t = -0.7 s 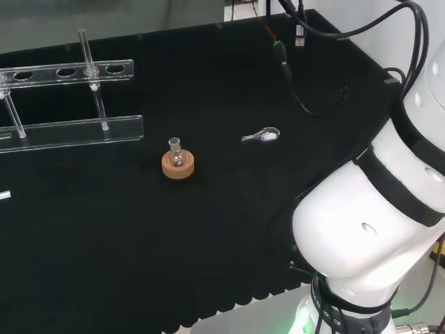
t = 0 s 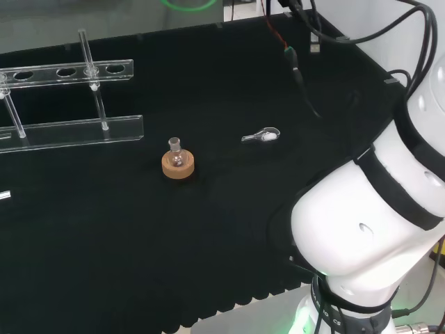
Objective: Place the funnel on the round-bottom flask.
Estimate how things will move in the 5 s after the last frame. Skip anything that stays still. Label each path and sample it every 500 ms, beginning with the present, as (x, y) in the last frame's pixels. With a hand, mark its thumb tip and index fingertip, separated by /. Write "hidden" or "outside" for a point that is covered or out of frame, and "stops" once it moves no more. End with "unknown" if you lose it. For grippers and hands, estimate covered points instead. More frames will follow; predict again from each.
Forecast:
translucent plastic funnel: hidden hidden (191, 41) (178, 61) (177, 77) (170, 89) (165, 101) (166, 106) (175, 109) (195, 105) (173, 107)
white five-fingered robot hand: outside outside (166, 42)/(183, 30) (150, 64)/(172, 49) (149, 74)/(172, 65) (143, 88)/(165, 78) (137, 102)/(160, 90) (139, 106)/(162, 94) (150, 109)/(171, 97) (170, 103)/(190, 93) (148, 107)/(169, 95)

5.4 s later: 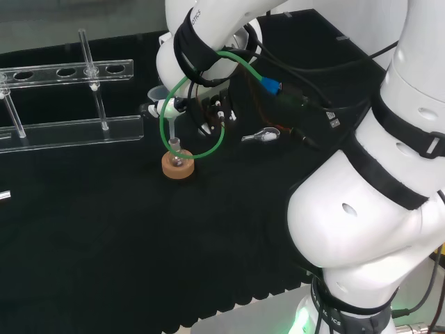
translucent plastic funnel: (168, 109) (171, 113) (175, 117) (177, 120) (173, 124) (170, 131) stops
white five-fingered robot hand: (143, 110)/(164, 98) (146, 112)/(167, 101) (151, 115)/(171, 104) (152, 120)/(172, 108) (148, 130)/(170, 113) (144, 139)/(168, 120) (144, 137)/(168, 119) (146, 135)/(168, 118) (148, 133)/(168, 117) (156, 124)/(175, 104) (177, 103)/(192, 71)

